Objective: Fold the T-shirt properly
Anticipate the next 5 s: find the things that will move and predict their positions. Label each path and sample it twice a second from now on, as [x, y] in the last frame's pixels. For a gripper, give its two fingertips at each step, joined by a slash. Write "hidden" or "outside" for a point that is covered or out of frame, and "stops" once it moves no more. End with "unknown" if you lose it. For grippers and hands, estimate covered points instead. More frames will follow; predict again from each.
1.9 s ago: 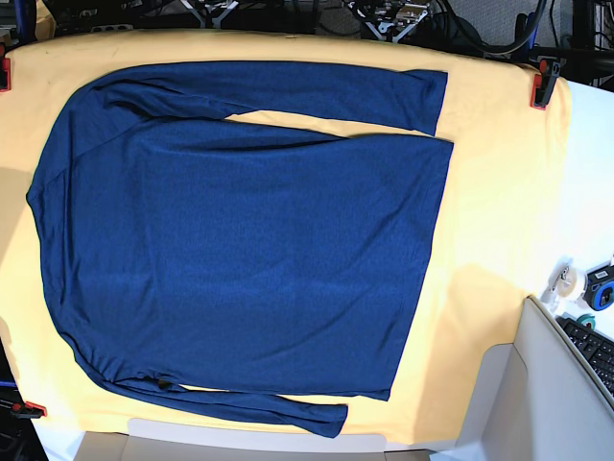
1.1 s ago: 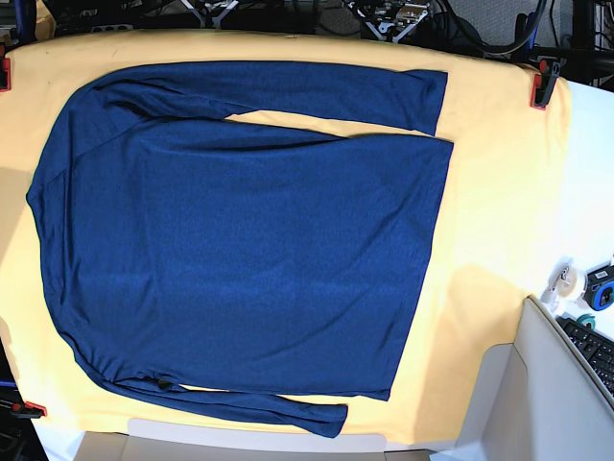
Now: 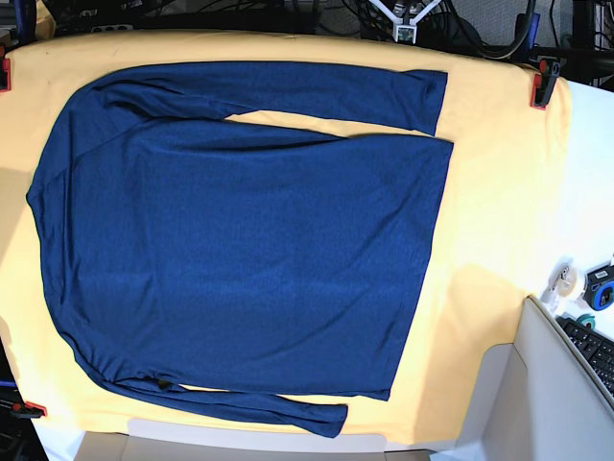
robot's left gripper: [389, 4]/[388, 4] [426, 6]/[425, 6] [436, 17]/[427, 15] [449, 43]/[432, 39] [457, 62]/[440, 58] [471, 76]/[454, 70] [498, 97]/[483, 91] [472, 93]/[458, 88] [461, 85]/[444, 79] [475, 105]/[462, 104] [451, 84]/[440, 84]
robot's right gripper: outside outside [151, 43]/[144, 41] [133, 79]/[129, 72] [117, 66]/[116, 57] [137, 83]/[136, 75] [154, 83]/[154, 83] stops

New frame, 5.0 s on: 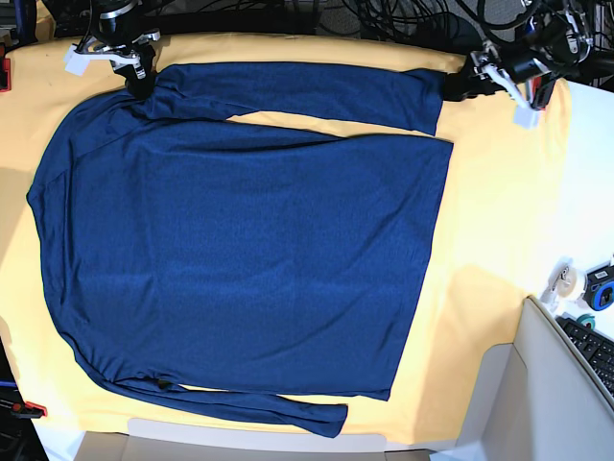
blue long-sleeved T-shirt: [231, 237] [231, 237] [230, 237] [230, 236] [228, 262] stops
robot's left gripper: [456, 85]/[444, 86] [423, 74]/[419, 74] [421, 92]/[421, 92] [421, 96]/[420, 96] [424, 153]/[424, 153] [430, 189]/[430, 189] [441, 170]/[434, 169] [459, 171]/[446, 168] [495, 184]/[481, 181] stops
robot's right gripper: [156, 83]/[155, 82] [155, 83]/[155, 82] [152, 75]/[152, 75] [144, 61]/[144, 60] [103, 133]/[103, 133] [112, 176]/[112, 176] [126, 168]/[122, 165] [126, 168]/[122, 165] [90, 195]/[86, 191] [44, 146]/[43, 141] [70, 122]/[70, 116]

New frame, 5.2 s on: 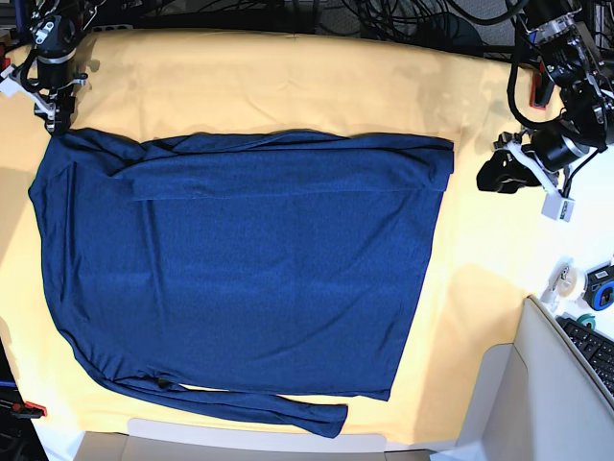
robot's left gripper: [494, 180]/[480, 177] [494, 180]/[480, 177] [501, 160]/[486, 156] [472, 130]/[459, 129] [473, 151]/[454, 148] [439, 152]/[420, 147] [430, 150]/[429, 150] [431, 148]/[431, 147] [438, 136]/[437, 136] [461, 157]/[461, 157] [444, 194]/[443, 194]
robot's right gripper: [69, 129]/[71, 118] [80, 149]/[82, 135] [92, 153]/[92, 152] [92, 154]/[92, 152] [92, 154]/[92, 152] [92, 154]/[92, 153] [92, 153]/[92, 152] [107, 151]/[107, 150] [87, 149]/[87, 148] [78, 163]/[78, 162] [70, 207]/[69, 206]

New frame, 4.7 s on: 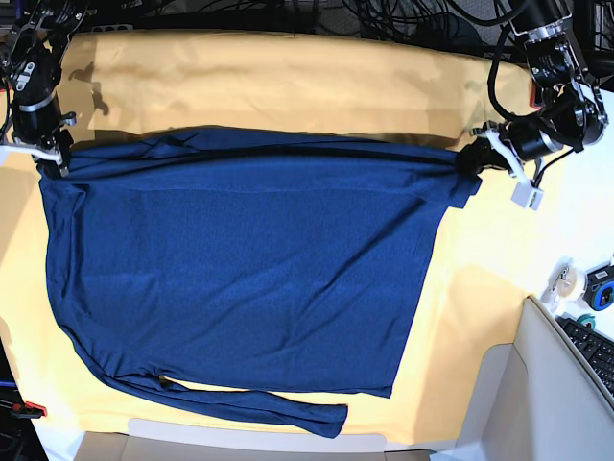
blue long-sleeved T-shirt: [232, 266] [230, 280] [228, 292] stops
robot's left gripper: [461, 159]/[460, 158] [441, 214]/[440, 214] [452, 238]/[451, 238] [457, 241]/[456, 242] [461, 223]/[459, 223] [468, 218]/[453, 219] [467, 205]/[451, 206] [466, 205]/[451, 205] [466, 197]/[451, 197] [460, 203]/[446, 204] [445, 219]/[431, 221]
robot's right gripper: [69, 171]/[69, 170] [89, 223]/[88, 222] [74, 221]/[73, 220] [71, 221]/[70, 220] [79, 221]/[75, 207] [66, 251]/[56, 225] [67, 181]/[69, 154] [68, 206]/[74, 180] [63, 217]/[68, 191] [66, 206]/[68, 197] [66, 203]/[67, 199]

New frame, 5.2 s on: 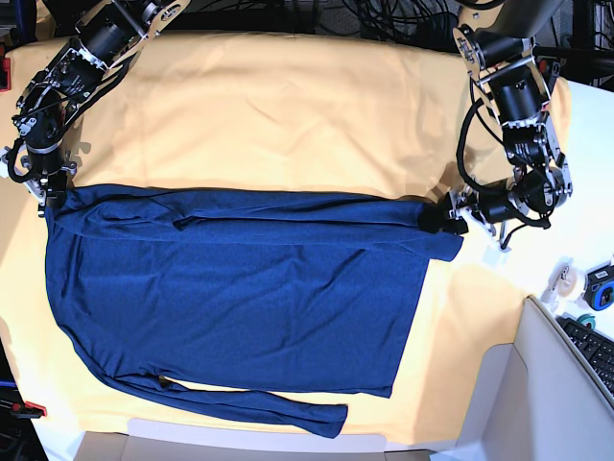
blue long-sleeved T-shirt: [230, 293] [230, 293] [230, 293] [230, 293] [234, 282] [240, 249] [246, 211] [248, 193] stops
robot's left gripper: [434, 216]/[421, 219] [428, 215]/[413, 218] [426, 219]/[412, 223] [419, 217]/[418, 217] [439, 205]/[438, 205] [464, 172]/[463, 172] [482, 124]/[481, 124] [477, 100]/[476, 100] [476, 95]/[475, 95] [474, 94]/[469, 94] [472, 94]/[466, 95]
robot's right gripper: [67, 203]/[67, 199] [67, 201]/[68, 198] [67, 200]/[68, 197] [68, 198]/[68, 196] [72, 183]/[73, 182] [52, 149]/[51, 147] [54, 97]/[54, 95] [58, 78]/[57, 76] [57, 71]/[57, 69] [65, 72]/[65, 71] [69, 81]/[65, 66]

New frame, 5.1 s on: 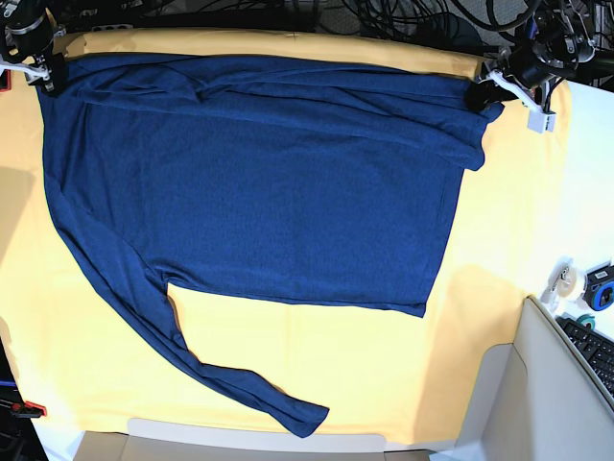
robot's left gripper: [473, 94]/[466, 94] [473, 94]/[464, 95] [483, 94]/[473, 95] [524, 98]/[513, 99] [534, 140]/[522, 139] [510, 223]/[498, 221] [441, 254]/[429, 254] [437, 293]/[427, 299] [439, 269]/[428, 276] [433, 275]/[423, 282] [416, 280]/[406, 287]
robot's right gripper: [69, 79]/[65, 65] [57, 44]/[54, 26] [26, 40]/[24, 21] [12, 61]/[8, 43] [2, 110]/outside [34, 200]/[23, 183] [70, 258]/[55, 245] [72, 258]/[57, 245] [71, 264]/[56, 251] [76, 263]/[61, 249] [76, 258]/[61, 245]

